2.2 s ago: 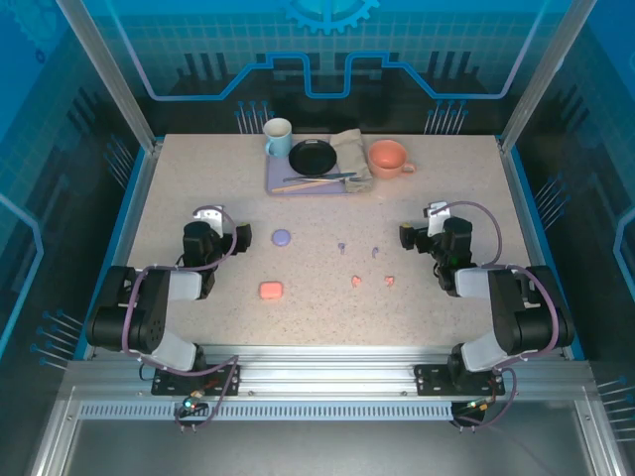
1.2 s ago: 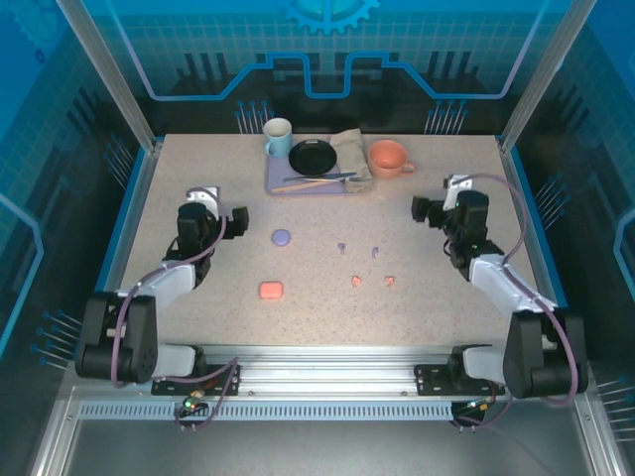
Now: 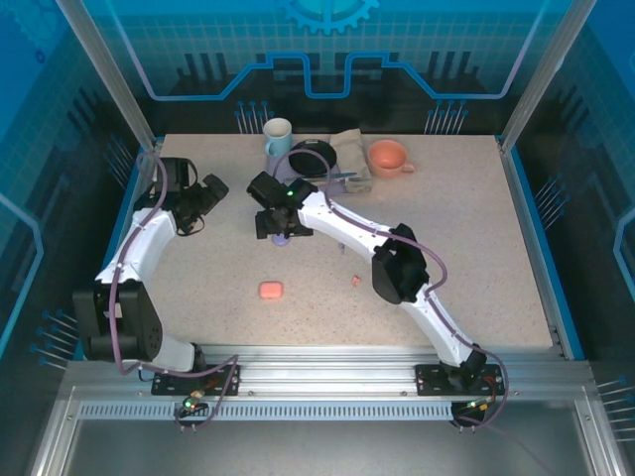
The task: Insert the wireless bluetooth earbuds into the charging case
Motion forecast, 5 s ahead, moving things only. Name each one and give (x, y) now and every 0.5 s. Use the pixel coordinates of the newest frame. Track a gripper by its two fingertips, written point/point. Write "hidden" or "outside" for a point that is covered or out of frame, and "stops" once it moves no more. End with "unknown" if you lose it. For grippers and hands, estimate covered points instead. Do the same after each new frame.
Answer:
purple charging case: (281, 237) (281, 237) (281, 237) (281, 237) (288, 233) (297, 227) (306, 221) (309, 212) (310, 206) stops
robot's left gripper: (195, 217)/(219, 192) (193, 218)/(216, 192) (196, 216)/(217, 190) (197, 213)/(218, 187) (199, 214)/(220, 188) (213, 224)/(231, 198) (247, 240)/(260, 217) (280, 234)/(297, 221) (296, 227)/(310, 218) (303, 218)/(313, 210) (305, 214)/(312, 209)
robot's right gripper: (268, 232)/(299, 230) (265, 237)/(291, 236) (268, 239)/(292, 239) (271, 239)/(292, 239) (275, 237)/(292, 237) (284, 236)/(299, 236) (298, 220)/(313, 224) (304, 199)/(318, 208) (303, 201)/(316, 211) stops

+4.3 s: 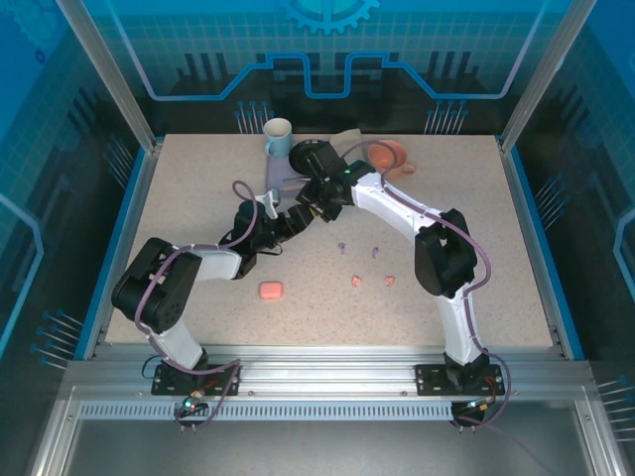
purple charging case: (311, 205) (310, 205) (310, 205) (310, 204) (315, 206) (325, 209) (332, 209) stops
robot's left gripper: (301, 220)/(313, 212) (304, 216)/(312, 210) (306, 212)/(312, 208) (309, 209)/(313, 206) (309, 210)/(312, 208) (327, 215)/(330, 214) stops
robot's right gripper: (303, 203)/(316, 213) (302, 201)/(314, 212) (302, 201)/(314, 212) (303, 197)/(315, 209) (316, 171)/(334, 192) (355, 196)/(374, 208) (343, 202)/(357, 206) (334, 210)/(347, 213) (345, 216)/(358, 221) (348, 213)/(356, 215) (341, 218)/(349, 220)

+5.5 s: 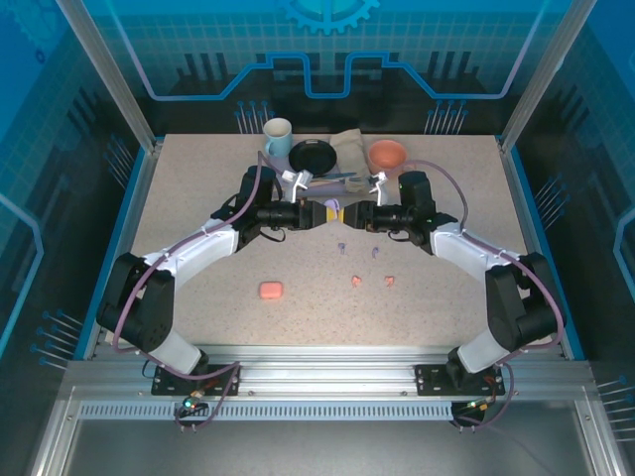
purple charging case: (331, 208) (331, 209) (331, 208) (332, 205) (334, 206) (338, 213) (334, 219) (331, 221) (330, 220) (328, 220) (301, 214)
robot's left gripper: (329, 216)/(332, 216) (330, 217)/(333, 216) (330, 216)/(333, 216) (329, 216)/(335, 215) (326, 213)/(338, 212) (318, 206)/(330, 206) (322, 224)/(332, 221) (330, 227)/(337, 225) (332, 227)/(335, 226) (330, 228)/(333, 228) (304, 220)/(309, 223)
robot's right gripper: (338, 216)/(345, 218) (338, 213)/(343, 214) (335, 214)/(339, 214) (337, 213)/(337, 213) (339, 206)/(339, 206) (346, 213)/(346, 213) (342, 217)/(342, 217) (338, 218)/(338, 218) (338, 217)/(338, 217) (348, 203)/(362, 198) (368, 206)/(387, 209)

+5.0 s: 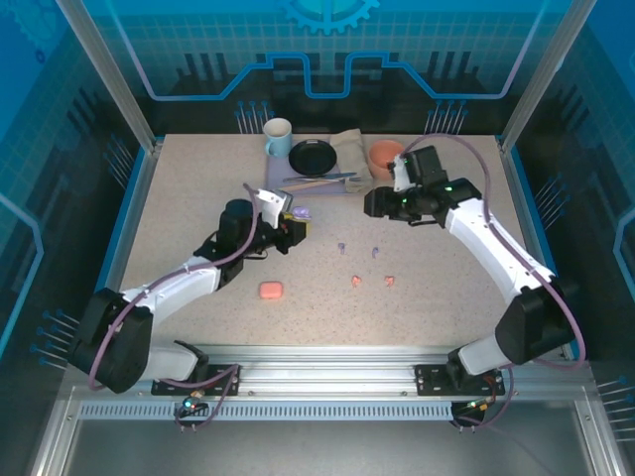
purple charging case: (301, 214) (303, 216) (308, 224) (311, 228) (311, 227) (312, 227) (312, 227) (313, 228) (320, 225) (334, 219) (344, 213)
robot's left gripper: (304, 220)/(308, 223) (307, 220)/(311, 224) (312, 228)/(315, 233) (314, 231)/(317, 237) (315, 230)/(318, 236) (316, 231)/(318, 237) (316, 231)/(319, 236) (316, 232)/(319, 237) (321, 230)/(323, 235) (340, 222)/(342, 228) (351, 213)/(352, 220)
robot's right gripper: (368, 207)/(387, 210) (346, 243)/(365, 243) (340, 242)/(355, 242) (335, 248)/(348, 247) (336, 248)/(348, 248) (335, 248)/(344, 247) (338, 249)/(344, 248) (352, 237)/(358, 237) (361, 188)/(367, 189) (349, 186)/(354, 186) (344, 200)/(348, 198)

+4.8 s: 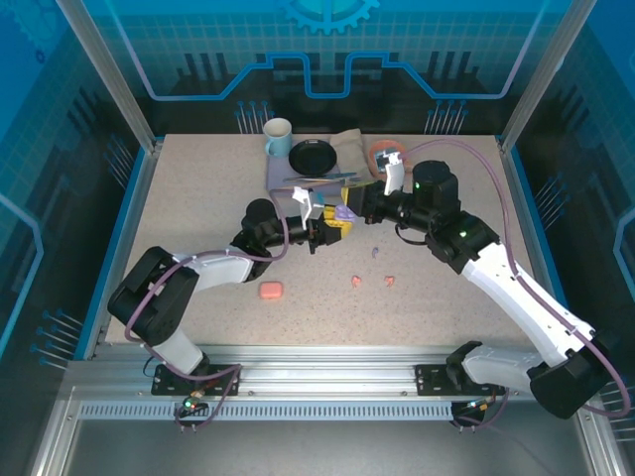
purple charging case: (344, 214) (343, 210) (343, 209) (344, 208) (344, 207) (345, 206) (346, 205) (347, 204) (344, 207) (335, 215) (328, 222)
purple earbud: hidden hidden hidden hidden hidden (341, 205) (342, 204) (343, 204) (340, 208) (331, 216) (324, 223)
robot's left gripper: (349, 218)/(351, 224) (351, 211)/(353, 218) (352, 211)/(353, 217) (352, 209)/(354, 215) (353, 210)/(354, 216) (353, 209)/(355, 215) (353, 209)/(355, 214) (354, 208)/(355, 214) (352, 210)/(354, 216) (339, 223)/(341, 230) (332, 225)/(334, 231)
robot's right gripper: (345, 191)/(349, 190) (344, 205)/(348, 203) (346, 202)/(349, 201) (344, 201)/(347, 200) (347, 198)/(349, 198) (347, 198)/(349, 197) (348, 200)/(349, 200) (348, 204)/(360, 200) (368, 187)/(388, 189) (379, 237)/(400, 244) (371, 244)/(385, 247)

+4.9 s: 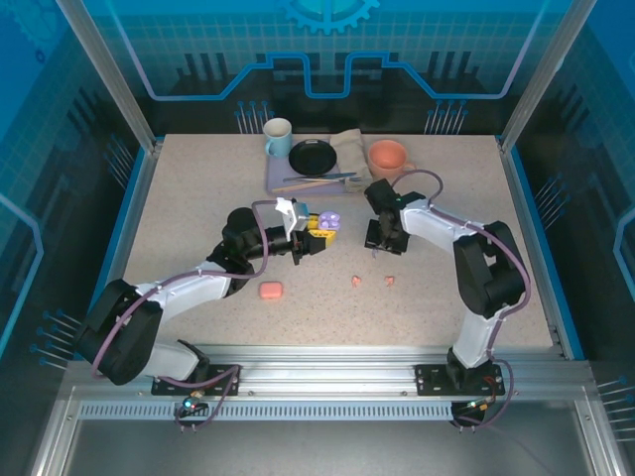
purple charging case: (328, 222) (328, 221) (327, 220) (327, 220) (327, 220) (328, 220) (332, 217) (341, 202) (346, 195) stops
purple earbud: (324, 223) (323, 223) (322, 222) (322, 222) (322, 222) (323, 222) (327, 218) (337, 203) (342, 196) stops
purple earbud: (375, 252) (375, 252) (375, 252) (375, 252) (374, 251) (374, 249) hidden hidden hidden (355, 187) (354, 189)
robot's left gripper: (332, 225)/(334, 232) (330, 224)/(333, 231) (330, 224)/(333, 231) (330, 224)/(333, 231) (330, 224)/(333, 231) (330, 224)/(333, 231) (335, 221)/(337, 227) (345, 207)/(347, 212) (351, 200)/(354, 205) (353, 196)/(356, 201) (355, 196)/(357, 201)
robot's right gripper: (373, 246)/(388, 249) (370, 247)/(382, 249) (371, 249)/(381, 251) (373, 249)/(379, 250) (375, 248)/(379, 249) (378, 241)/(382, 242) (386, 210)/(390, 212) (380, 184)/(384, 186) (365, 177)/(369, 178) (361, 177)/(364, 178) (360, 181)/(364, 182)

